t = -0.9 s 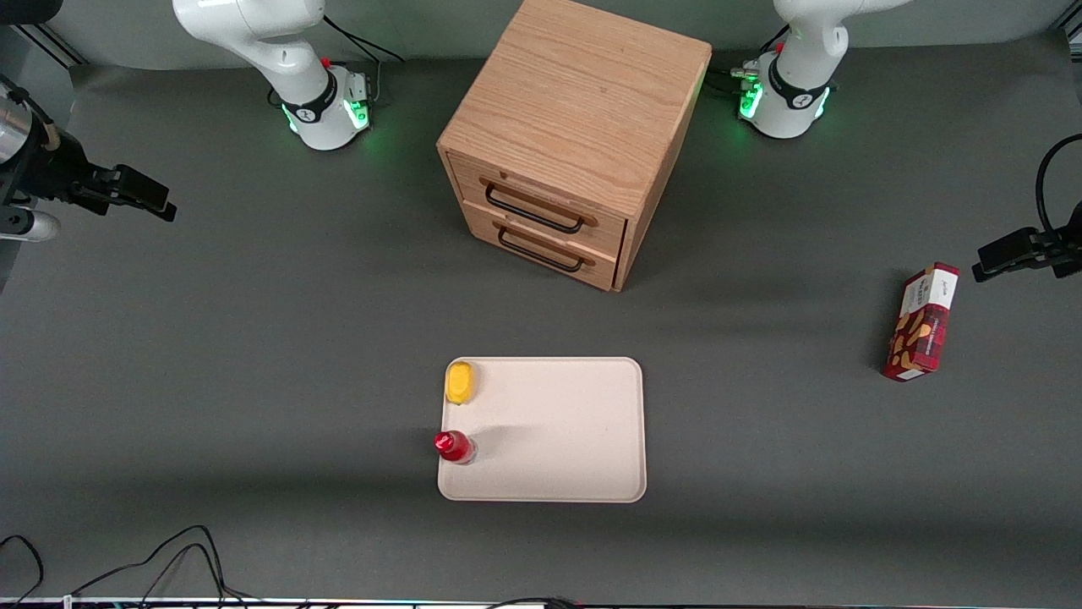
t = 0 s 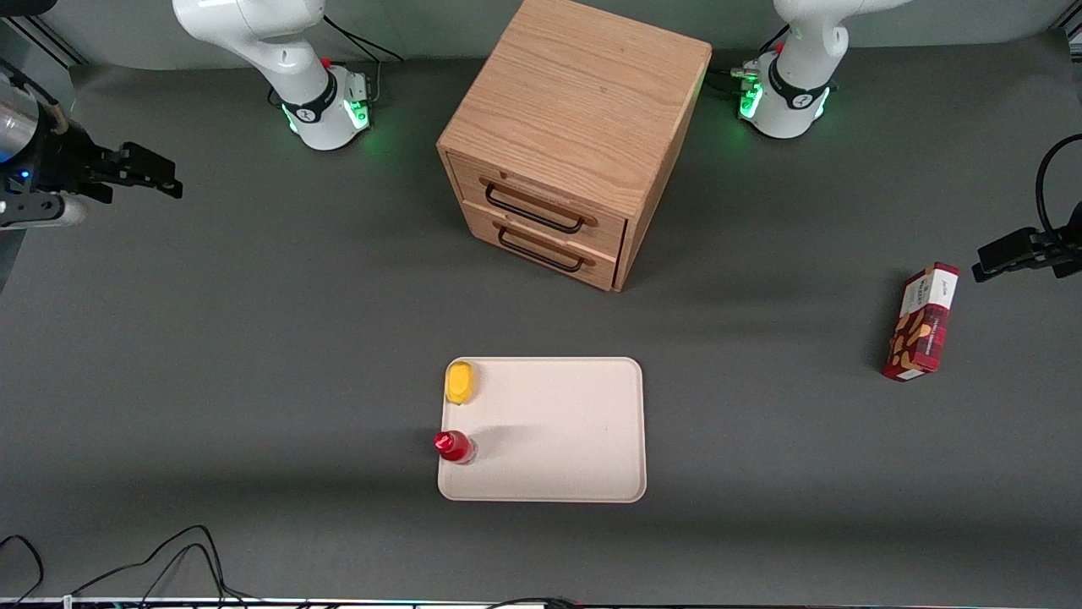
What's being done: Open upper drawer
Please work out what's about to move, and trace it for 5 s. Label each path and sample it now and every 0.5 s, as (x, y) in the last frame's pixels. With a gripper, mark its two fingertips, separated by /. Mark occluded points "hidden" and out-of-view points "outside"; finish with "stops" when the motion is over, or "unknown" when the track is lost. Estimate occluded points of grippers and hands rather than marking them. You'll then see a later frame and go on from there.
upper wooden drawer with black handle: (565, 151) (565, 151) (565, 151) (565, 151) (565, 151) (565, 151) (557, 165) (538, 199) (523, 226) (511, 235) (508, 236)
gripper: (115, 198)/(179, 193) (199, 217)/(249, 175) (353, 241)/(372, 185) (470, 256)/(490, 204) (506, 264)/(528, 217) (511, 256)/(533, 210) (511, 265)/(532, 221) (482, 318)/(506, 278) (462, 344)/(487, 305) (443, 348)/(469, 308) (439, 348)/(465, 307)

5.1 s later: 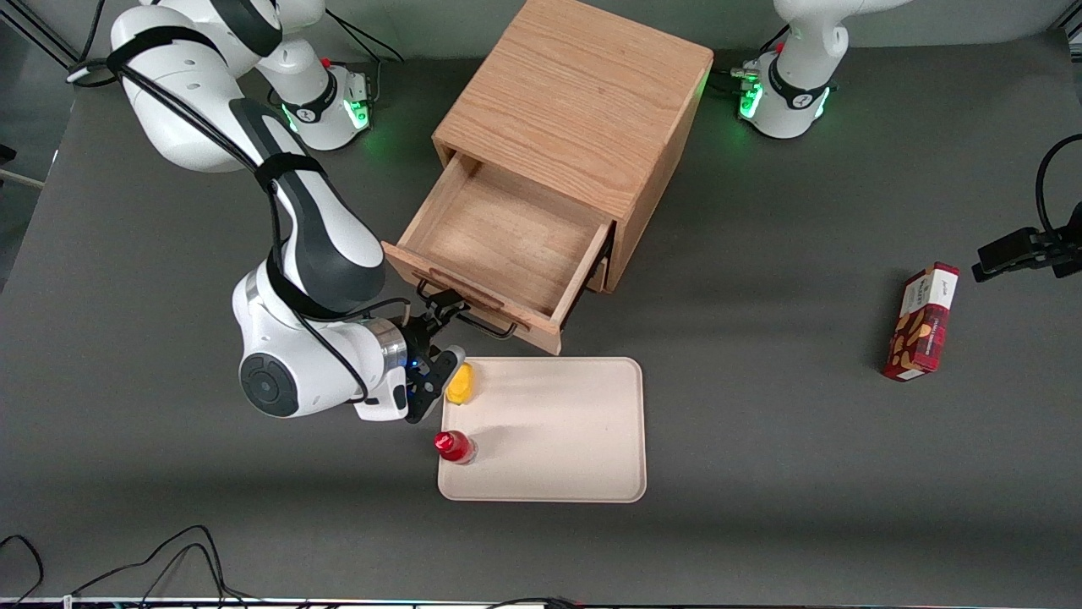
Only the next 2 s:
upper wooden drawer with black handle: (509, 235) (503, 244) (496, 254) stops
gripper: (439, 348)/(465, 307) (430, 364)/(459, 324) (411, 384)/(442, 344) (294, 415)/(343, 372) (171, 273)/(241, 246)

